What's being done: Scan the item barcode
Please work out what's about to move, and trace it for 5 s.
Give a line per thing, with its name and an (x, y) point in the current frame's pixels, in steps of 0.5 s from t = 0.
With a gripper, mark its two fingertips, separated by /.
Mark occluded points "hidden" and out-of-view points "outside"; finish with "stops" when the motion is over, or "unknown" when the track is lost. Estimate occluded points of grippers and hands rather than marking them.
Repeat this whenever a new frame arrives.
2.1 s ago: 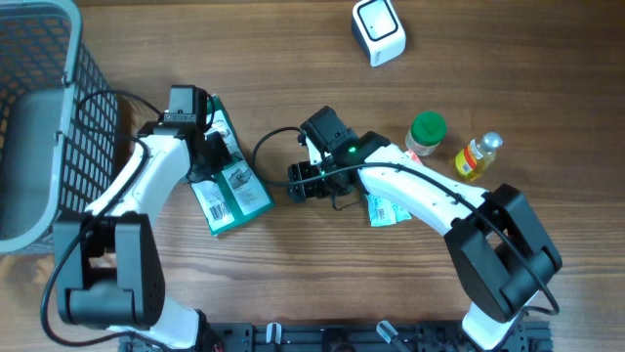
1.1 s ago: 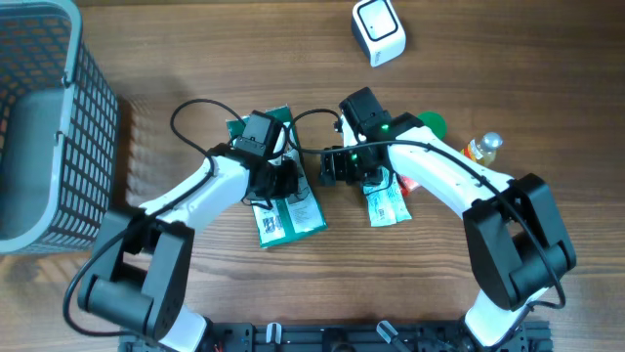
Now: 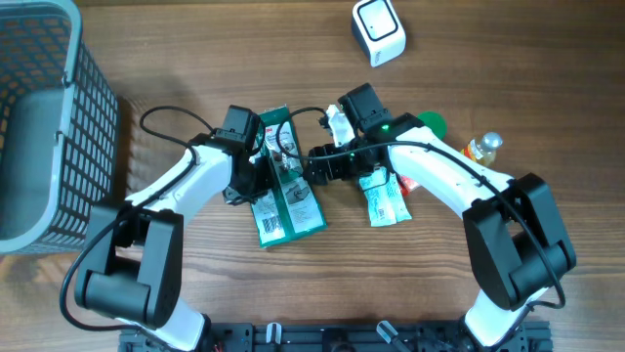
green 3M packet: (275, 176) (275, 176) (275, 175) (275, 175) (276, 174) (278, 173) (282, 170) (295, 172) (295, 172) (317, 160) (332, 104)
robot's left gripper: (263, 192)/(263, 192) (254, 190)/(254, 190) (255, 201)/(255, 201) (255, 201)/(255, 201) (255, 200)/(255, 200) (243, 171)/(244, 170) (187, 142)/(202, 135) (157, 155)/(200, 132) stops
robot's right gripper: (305, 176)/(333, 172) (302, 172)/(331, 167) (303, 183)/(329, 178) (290, 186)/(308, 183) (284, 196)/(290, 194) (286, 197)/(286, 197) (294, 196)/(294, 195) (307, 196)/(308, 195) (307, 196)/(308, 196) (325, 181)/(325, 181) (352, 46)/(352, 45)

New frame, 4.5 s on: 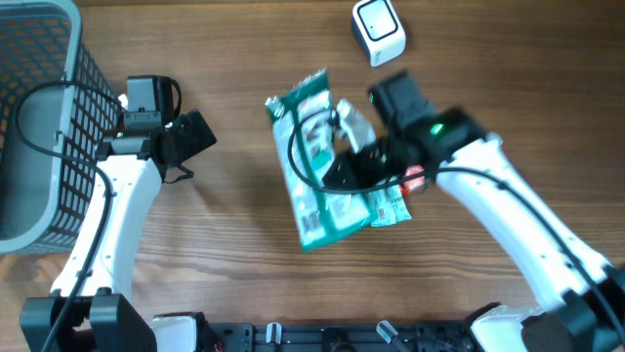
green 3M packet: (317, 160) (332, 104) (347, 47) (356, 3) (338, 8) hidden (355, 128) (328, 151) stops
robot's right gripper: (325, 181)/(325, 181) (352, 46)/(352, 45) outside (355, 4)/(355, 3) (346, 29)/(346, 29) (354, 27)/(354, 27) (357, 129)/(358, 129) (336, 155)/(378, 152) (321, 115)/(361, 109) (318, 107)/(358, 101) (324, 77)/(370, 66)

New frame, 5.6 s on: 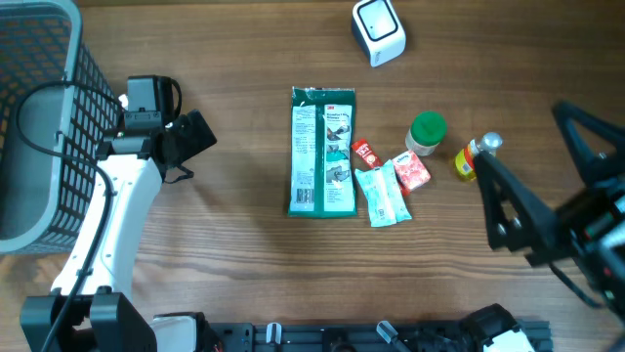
robot's left gripper: (157, 155)/(200, 132) (157, 155)/(200, 132) (157, 155)/(200, 132) (157, 155)/(200, 132) (157, 155)/(200, 132) (157, 155)/(200, 132) (157, 155)/(200, 132) (157, 155)/(200, 132) (119, 138)/(167, 108) (83, 199)/(137, 169) (105, 216)/(155, 188)
robot's right gripper: (474, 150)/(549, 104) (493, 228)/(565, 202) (466, 210)/(544, 178) (426, 187)/(478, 169) (425, 190)/(477, 175) stops

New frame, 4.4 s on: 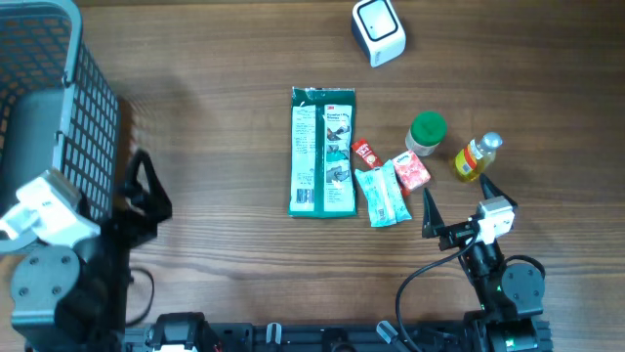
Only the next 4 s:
robot's left gripper: (77, 174)/(130, 144) (104, 231)/(156, 202) (83, 176)/(138, 180) (142, 170)/(189, 173) (169, 186)/(214, 183) (172, 184)/(221, 188) stops

